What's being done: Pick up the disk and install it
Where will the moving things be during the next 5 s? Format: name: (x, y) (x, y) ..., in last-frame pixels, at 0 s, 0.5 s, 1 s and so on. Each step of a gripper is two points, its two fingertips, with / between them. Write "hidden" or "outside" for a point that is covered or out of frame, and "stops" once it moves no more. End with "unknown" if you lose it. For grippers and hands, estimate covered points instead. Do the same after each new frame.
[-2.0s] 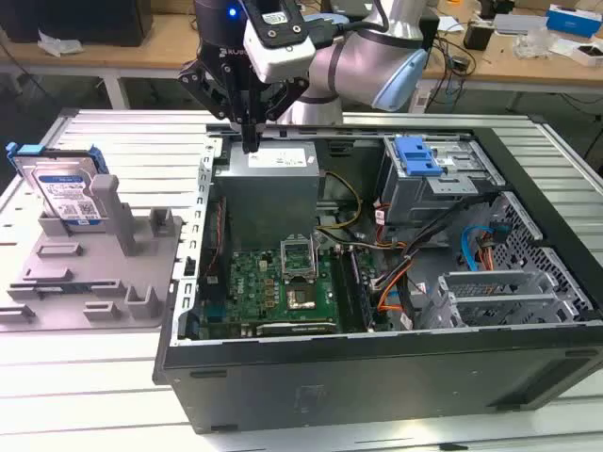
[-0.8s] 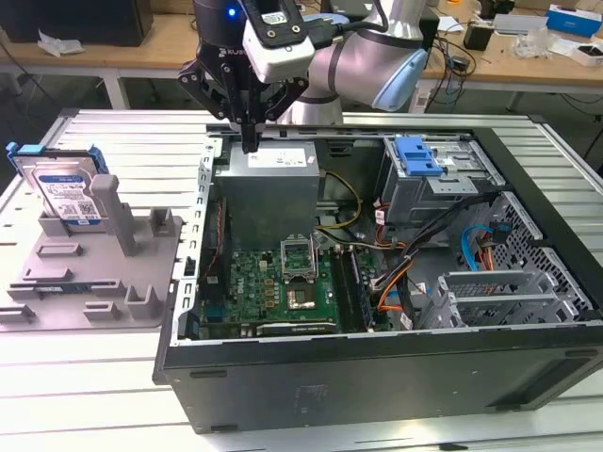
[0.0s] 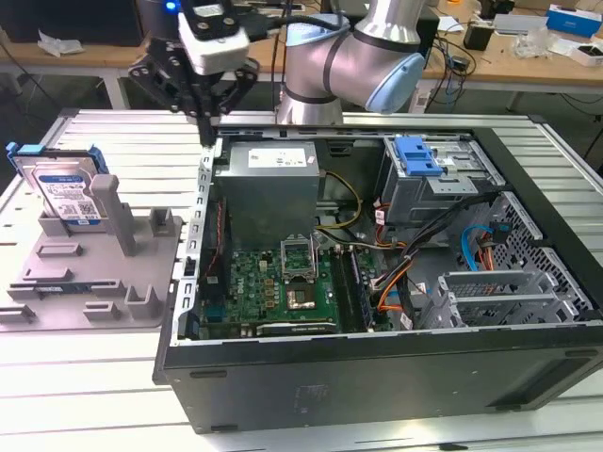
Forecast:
gripper: (204, 140)/(204, 140) (175, 137)/(174, 137) (141, 132)/(141, 132) (118, 129)/(117, 129) (94, 123)/(94, 123) (75, 118)/(75, 118) (57, 115)/(56, 115) stops

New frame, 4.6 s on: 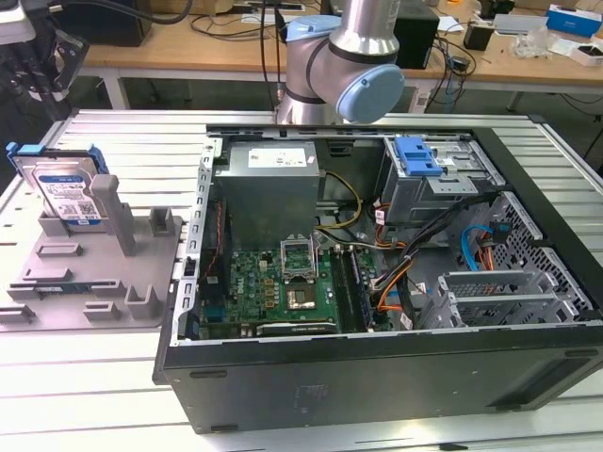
gripper: (57, 115)/(56, 115) (56, 115)/(55, 115) (55, 116)/(55, 116) (60, 115)/(48, 117) (70, 112)/(36, 119) (68, 111)/(36, 121) (66, 112)/(36, 124) (65, 112)/(37, 126) (63, 113)/(38, 127) (62, 115)/(39, 130) (64, 117)/(44, 133)

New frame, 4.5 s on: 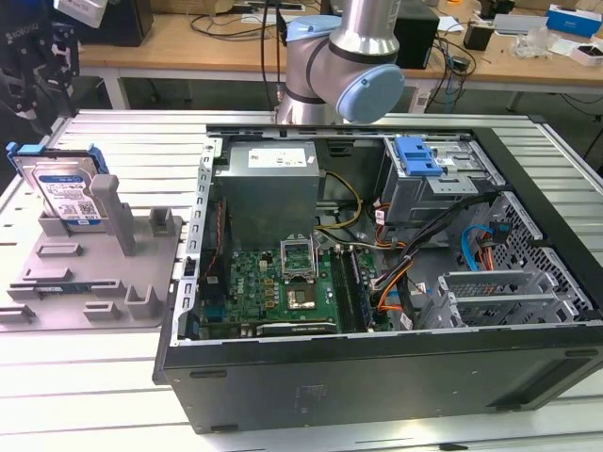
gripper: (62, 115)/(39, 130) (64, 117)/(44, 133) (65, 117)/(48, 134) (64, 118)/(50, 134) (64, 118)/(50, 135) (61, 118)/(47, 134) (46, 118)/(32, 134) (37, 123)/(23, 139) (33, 126)/(20, 143) (31, 129)/(19, 146) (30, 132)/(18, 149)

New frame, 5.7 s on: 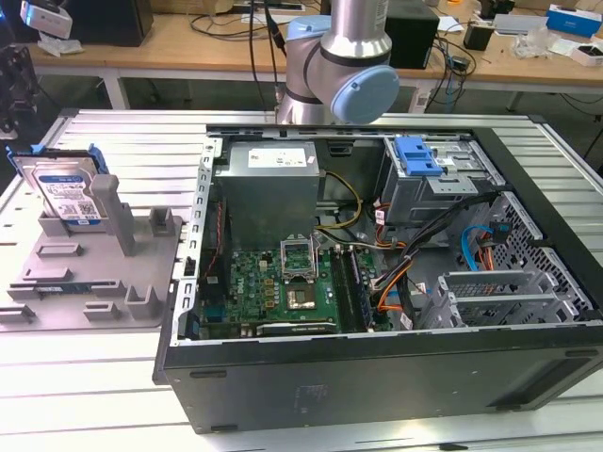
gripper: (30, 133)/(18, 151) (34, 138)/(23, 156) (36, 142)/(25, 159) (37, 147)/(25, 164) (39, 151)/(28, 168) (40, 153)/(29, 171) (41, 155)/(30, 173) (42, 157)/(31, 174) (42, 158)/(32, 176) stops

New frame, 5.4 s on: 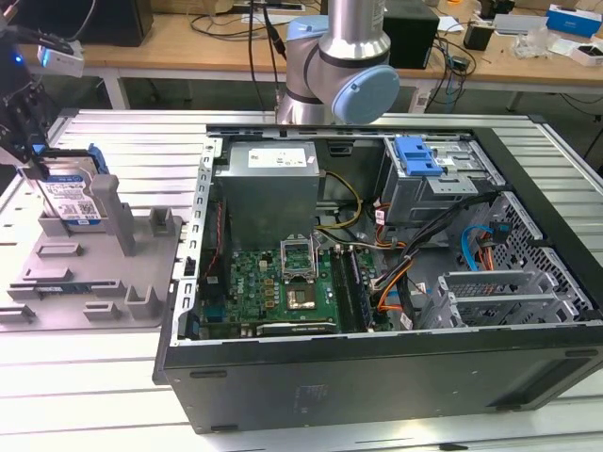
hard disk in blue caddy: (65, 189) (65, 189) (65, 189) (65, 189) (63, 183) (61, 178) (57, 167) (50, 151) (41, 131) (31, 108) (20, 82)
gripper: (42, 163)/(34, 177) (42, 164)/(34, 177) (42, 165)/(35, 177) (42, 165)/(35, 177) (42, 165)/(35, 177) (37, 156)/(30, 168) (27, 137)/(19, 149) (16, 117)/(7, 129) (4, 94)/outside outside outside

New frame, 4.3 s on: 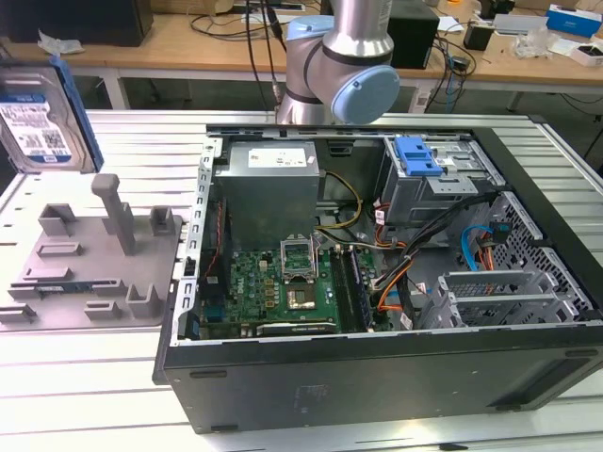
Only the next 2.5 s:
hard disk in blue caddy: (35, 119) (24, 93) (13, 67) (14, 68) stops

